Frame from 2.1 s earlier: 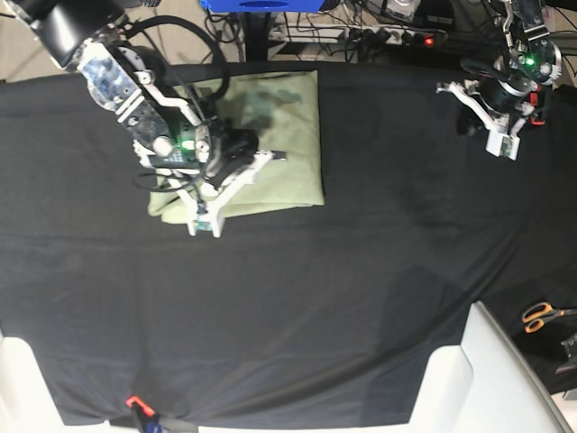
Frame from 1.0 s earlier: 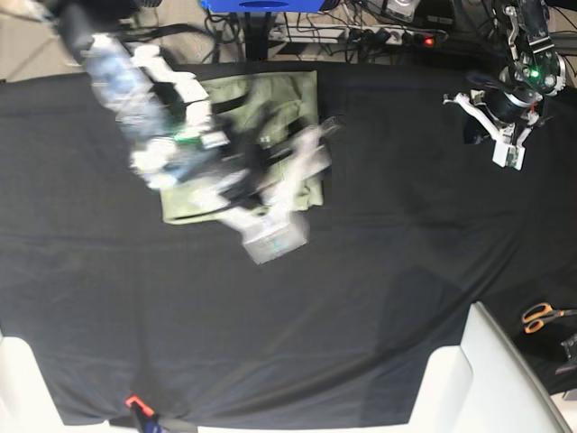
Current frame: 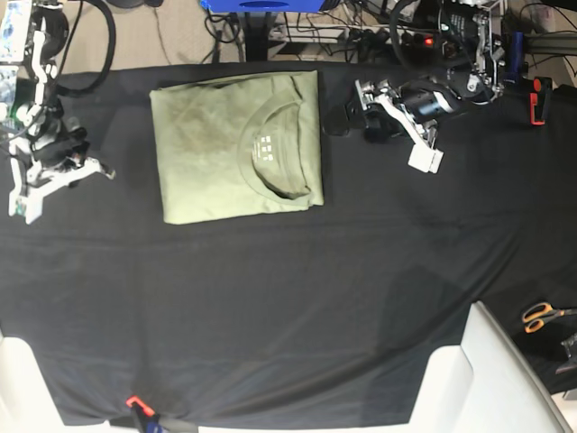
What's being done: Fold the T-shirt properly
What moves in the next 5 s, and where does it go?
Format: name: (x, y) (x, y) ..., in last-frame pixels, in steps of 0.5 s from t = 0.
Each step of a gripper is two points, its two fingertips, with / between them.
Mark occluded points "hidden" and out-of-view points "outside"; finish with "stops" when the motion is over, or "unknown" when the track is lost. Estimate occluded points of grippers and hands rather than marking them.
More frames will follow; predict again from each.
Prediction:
green T-shirt: (238, 147) (236, 149) (235, 151) (232, 151) (261, 150) (276, 158) (263, 166) (242, 164) (242, 166) (246, 173) (247, 173)
robot's left gripper: (367, 139)/(330, 132) (308, 144)/(272, 135) (274, 155)/(242, 148) (255, 154)/(251, 153) (298, 163)/(294, 159) (293, 191)/(292, 185) (248, 199)/(248, 191) (231, 196)/(231, 189) (232, 199)/(232, 192) (240, 262)/(241, 214) (243, 290)/(237, 245)
robot's right gripper: (72, 188)/(72, 188) (86, 187)/(85, 187) (87, 181)/(86, 181) (72, 175)/(72, 175) (68, 178)/(68, 178) stops

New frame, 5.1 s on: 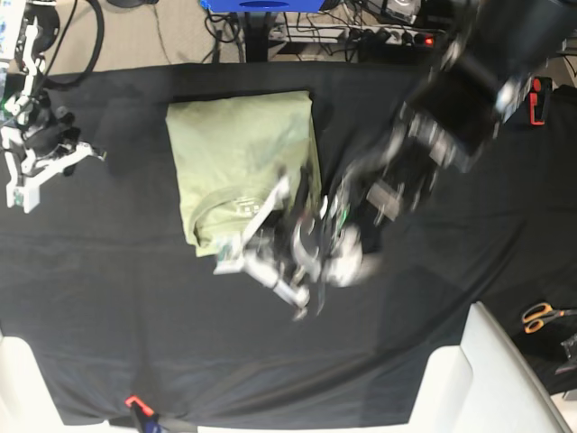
robot's left gripper: (255, 242)/(255, 239) (274, 157)/(274, 156) (303, 201)/(303, 201) (308, 220)/(308, 220) (299, 220)/(299, 220) (312, 227)/(311, 227) (299, 246)/(299, 245) (293, 223)/(293, 222) (301, 239)/(301, 239) (305, 300)/(305, 299) (274, 200)/(274, 200)
robot's right gripper: (68, 176)/(67, 176) (67, 177)/(66, 177) (140, 171)/(140, 171) (240, 146)/(239, 146) (270, 119)/(269, 119) (283, 104)/(282, 104) (302, 121)/(302, 122) (300, 114)/(299, 115) (307, 127)/(306, 127) (260, 188)/(259, 189) (223, 163)/(222, 163)

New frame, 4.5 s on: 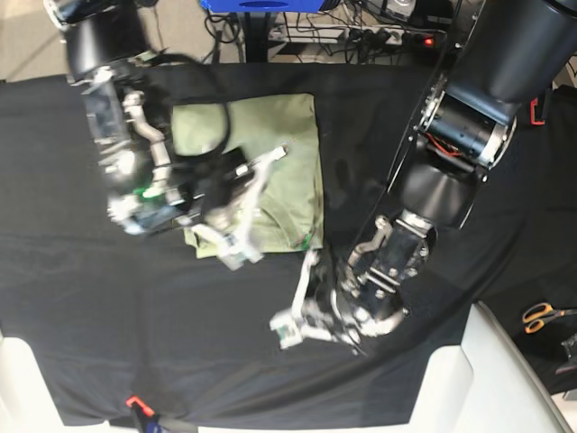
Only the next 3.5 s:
robot's left gripper: (305, 300)/(305, 299) (274, 200)/(274, 200) (276, 155)/(276, 155) (349, 217)/(349, 217) (395, 93)/(395, 93) outside outside (375, 7)/(375, 7)
robot's right gripper: (260, 188)/(259, 189) (223, 163)/(222, 163) (216, 150)/(216, 150) (129, 196)/(129, 196) (33, 108)/(33, 107) (78, 24)/(77, 24) outside outside

